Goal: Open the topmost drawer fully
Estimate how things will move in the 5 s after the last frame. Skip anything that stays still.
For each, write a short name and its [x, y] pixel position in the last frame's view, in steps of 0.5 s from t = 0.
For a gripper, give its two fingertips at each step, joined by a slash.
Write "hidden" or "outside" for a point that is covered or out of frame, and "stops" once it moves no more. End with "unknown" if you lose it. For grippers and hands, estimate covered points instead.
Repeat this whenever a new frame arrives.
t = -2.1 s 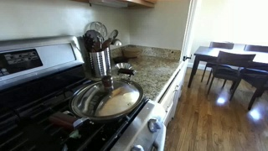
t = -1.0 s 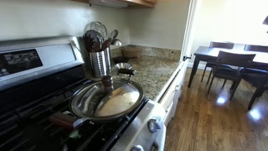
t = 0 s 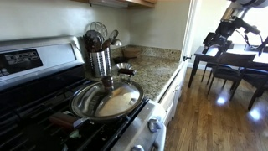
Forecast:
gripper: [215, 58]/[204, 54] [214, 59]/[202, 55] [208, 67]/[196, 63] [201, 74]/[189, 71] [199, 76]/[188, 72] [195, 80]/[184, 77] [195, 84]/[184, 81] [190, 88]/[179, 84] [188, 90]/[177, 85] stops

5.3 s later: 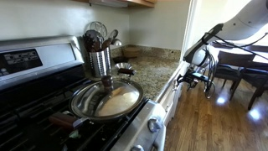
wooden spice drawer with white front: [168, 89] [168, 89] [171, 92] [174, 94] stops
gripper: [186, 91]/[177, 87] [181, 89]/[177, 87] [184, 89]/[182, 88] [202, 94]/[200, 94] [210, 88]/[205, 87] [212, 73]/[201, 69] [205, 74]/[192, 69] [201, 81]/[188, 77] [199, 85]/[186, 82] [198, 86]/[186, 84] [203, 88]/[190, 86]

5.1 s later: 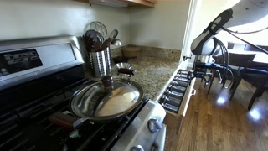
wooden spice drawer with white front: [175, 94] [178, 96] [183, 98] [187, 100] [187, 100] [187, 100] [188, 100] [188, 100] [188, 100] [189, 100] [194, 102]
gripper: [203, 88]/[190, 86] [208, 89]/[194, 87] [223, 90]/[207, 89] [234, 90]/[217, 90] [234, 88]/[218, 88] [234, 89]/[218, 89] [232, 89]/[216, 88] [229, 91]/[213, 89] [230, 94]/[214, 92] [230, 94]/[214, 92] [241, 95]/[224, 95]

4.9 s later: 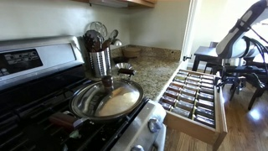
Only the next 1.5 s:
wooden spice drawer with white front: [191, 101] [201, 103] [210, 106] [210, 106]
gripper: [236, 94]/[219, 93] [257, 98]/[238, 99] [266, 101]/[247, 103] [266, 98]/[247, 100]

